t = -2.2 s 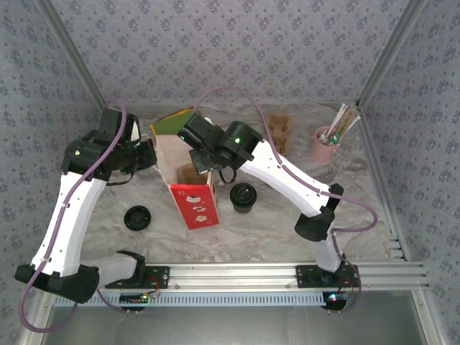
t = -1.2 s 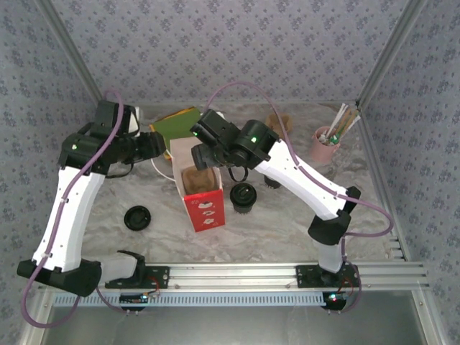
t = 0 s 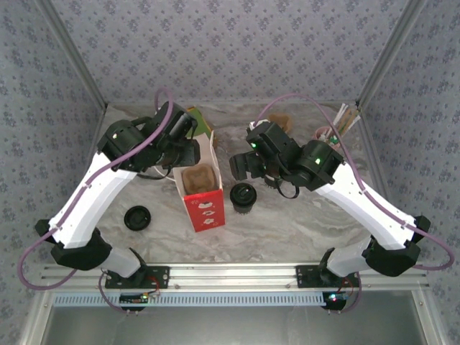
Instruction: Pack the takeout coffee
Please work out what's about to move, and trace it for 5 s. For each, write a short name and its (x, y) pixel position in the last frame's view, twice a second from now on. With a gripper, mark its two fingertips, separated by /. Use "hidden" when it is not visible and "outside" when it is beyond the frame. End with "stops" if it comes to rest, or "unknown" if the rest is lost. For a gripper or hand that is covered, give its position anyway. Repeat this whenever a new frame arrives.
robot's left gripper: (180, 154)/(194, 153) (180, 158)/(193, 157) (156, 150)/(183, 146) (113, 174)/(145, 162) (112, 184)/(141, 168) (114, 183)/(142, 167) stops
robot's right gripper: (237, 164)/(268, 155) (236, 164)/(267, 156) (240, 164)/(270, 159) (244, 167)/(273, 164) (244, 172)/(268, 169) (233, 186)/(256, 181) (231, 192)/(256, 187) (232, 195)/(255, 190) stops

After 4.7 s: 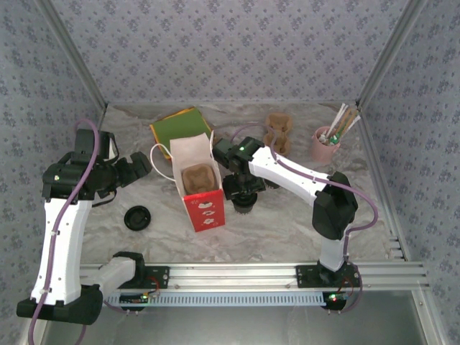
black lidded coffee cup: (244, 198) (244, 198) (244, 198) (244, 198) (245, 198) (245, 197) (247, 197) (248, 196) (250, 193) (253, 187) (257, 178)
robot's left gripper: (117, 183)/(144, 167) (117, 183)/(144, 167) (117, 183)/(144, 167) (118, 183)/(145, 167) (118, 183)/(146, 167) (118, 183)/(146, 167) (118, 183)/(146, 167) (118, 183)/(146, 167) (110, 173)/(138, 157) (91, 192)/(120, 173) (130, 211)/(152, 193)
robot's right gripper: (234, 196)/(255, 191) (234, 196)/(255, 191) (234, 196)/(255, 191) (234, 196)/(255, 191) (235, 197)/(256, 191) (236, 197)/(255, 192) (237, 197)/(255, 192) (238, 195)/(255, 192) (243, 191)/(260, 188) (246, 185)/(264, 182) (251, 174)/(270, 171)

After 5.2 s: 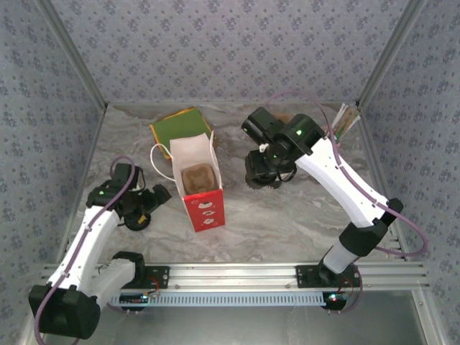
red and white paper bag: (198, 183) (205, 180) (211, 178) (215, 177) stops
black lidded coffee cup: (259, 173) (263, 164) (266, 160) (256, 155) (242, 157) (230, 163) (220, 170) (219, 174) (218, 177) stops
brown pulp cup carrier: (200, 183) (203, 182) (208, 180) (212, 179) stops
robot's left gripper: (145, 216)/(166, 199) (165, 219)/(186, 203) (175, 217)/(197, 204) (180, 212)/(201, 199) (179, 212)/(201, 199) (175, 210)/(197, 197) (167, 209)/(189, 195) stops
robot's right gripper: (255, 171)/(274, 168) (262, 163)/(282, 159) (272, 160)/(292, 157) (264, 156)/(283, 152) (235, 155)/(253, 151) (221, 161)/(239, 155) (216, 170)/(233, 163) (215, 174)/(231, 167) (214, 178)/(231, 171) (214, 182)/(230, 175) (216, 186)/(232, 178)

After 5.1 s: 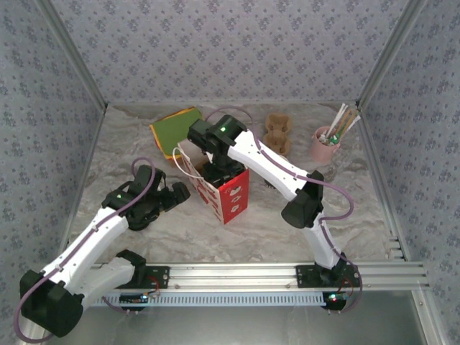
robot's right gripper: (216, 186)/(232, 179) (217, 188)/(233, 181) (220, 192)/(236, 184) (221, 193)/(237, 185) (221, 192)/(238, 185) (222, 192)/(238, 184) (224, 190)/(240, 183) stops

